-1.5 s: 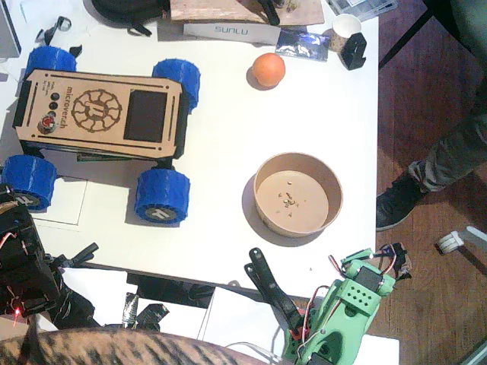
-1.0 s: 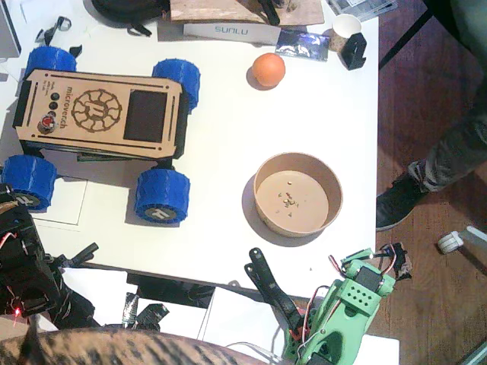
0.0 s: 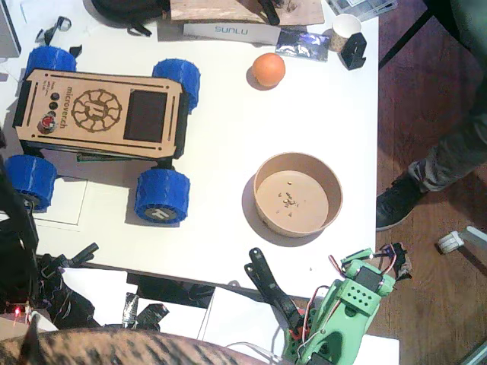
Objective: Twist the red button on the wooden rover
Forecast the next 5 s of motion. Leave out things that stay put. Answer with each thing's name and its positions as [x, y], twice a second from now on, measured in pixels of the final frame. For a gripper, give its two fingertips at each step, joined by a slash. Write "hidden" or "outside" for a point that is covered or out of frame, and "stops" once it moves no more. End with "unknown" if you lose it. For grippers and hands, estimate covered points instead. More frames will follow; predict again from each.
left gripper: outside outside outside [28, 119]/[10, 120] [40, 117]/[20, 118] [52, 118]/[32, 119] [53, 120]/[34, 122] [53, 122]/[36, 122] [53, 122]/[40, 122] [53, 122]/[42, 120] [52, 125]/[43, 119]

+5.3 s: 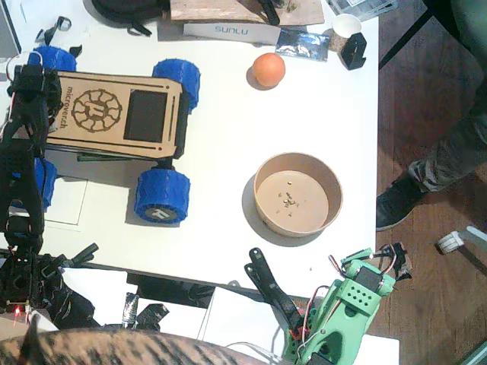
left gripper: [51, 126]/[44, 117] [49, 127]/[46, 116] [48, 127]/[47, 115] [47, 127]/[48, 114] [47, 127]/[52, 108] [48, 119]/[52, 101] [23, 114]/[18, 99] outside outside [12, 192]/[3, 193] [13, 195]/[4, 197]

